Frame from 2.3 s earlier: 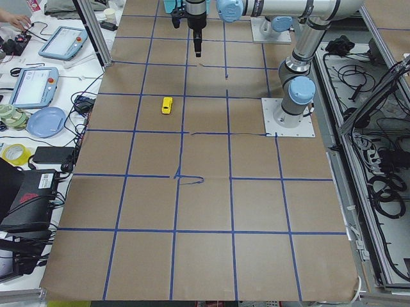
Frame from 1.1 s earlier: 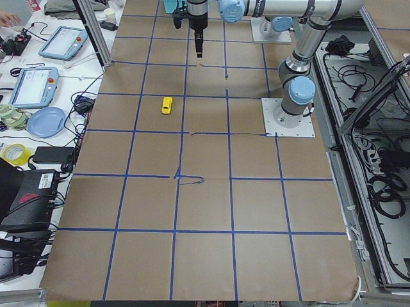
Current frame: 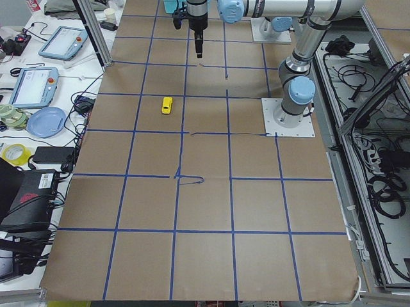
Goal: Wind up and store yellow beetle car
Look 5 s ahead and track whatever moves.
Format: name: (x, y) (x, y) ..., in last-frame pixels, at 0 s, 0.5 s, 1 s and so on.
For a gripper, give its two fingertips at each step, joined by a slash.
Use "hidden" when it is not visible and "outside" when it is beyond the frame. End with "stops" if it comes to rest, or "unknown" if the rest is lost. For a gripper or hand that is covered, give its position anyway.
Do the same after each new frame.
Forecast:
yellow beetle toy car: (167, 106) (167, 106) (167, 106) (167, 106) (167, 106) (167, 106) (167, 106) (167, 106) (166, 106) (166, 102) (165, 95)
robot's left gripper: (200, 58)/(200, 45) (200, 58)/(200, 45) (200, 60)/(199, 47) (194, 66)/(192, 53) (191, 77)/(180, 67) (184, 88)/(170, 81) (178, 95)/(163, 91) (177, 101)/(161, 98) (175, 104)/(160, 102) (170, 102)/(163, 101) (169, 92)/(162, 91)

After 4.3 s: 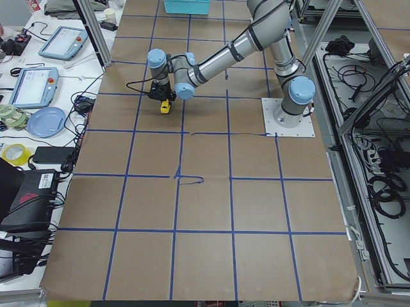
yellow beetle toy car: (166, 106) (166, 99) (165, 92) (166, 93) (167, 94) (167, 95) (167, 98) (166, 102) (165, 106) (165, 110) (167, 99)
robot's left gripper: (172, 104)/(162, 102) (169, 97)/(162, 96) (169, 89)/(162, 88) (170, 89)/(163, 87) (171, 90)/(164, 89) (171, 93)/(164, 92) (170, 95)/(163, 94) (170, 98)/(163, 97) (170, 104)/(163, 103) (170, 109)/(163, 108) (172, 109)/(159, 107)

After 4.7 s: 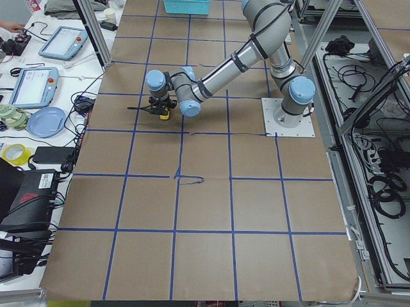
yellow beetle toy car: (165, 111) (168, 92) (171, 72) (173, 54) (174, 41) stops
robot's left gripper: (170, 109)/(162, 109) (172, 107)/(156, 105) (170, 104)/(155, 97) (168, 85)/(161, 72) (179, 70)/(176, 57) (183, 66)/(182, 53) (192, 59)/(192, 47) (195, 60)/(195, 47) (197, 62)/(197, 49) stops
robot's right gripper: outside outside outside outside outside outside (191, 17)/(186, 9) (192, 27)/(181, 23) (187, 31)/(174, 30) (183, 33)/(170, 34) (181, 37)/(168, 37)

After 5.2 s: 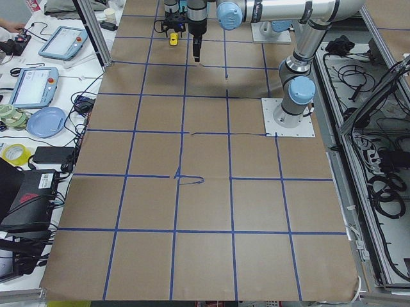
yellow beetle toy car: (174, 39) (172, 35) (170, 32) (169, 29) hidden hidden hidden hidden hidden hidden hidden
robot's right gripper: (181, 38)/(168, 38) (179, 39)/(170, 39) (176, 38)/(170, 38) (172, 26)/(166, 26) (173, 7)/(167, 6) outside outside outside outside (194, 2)/(188, 2) outside

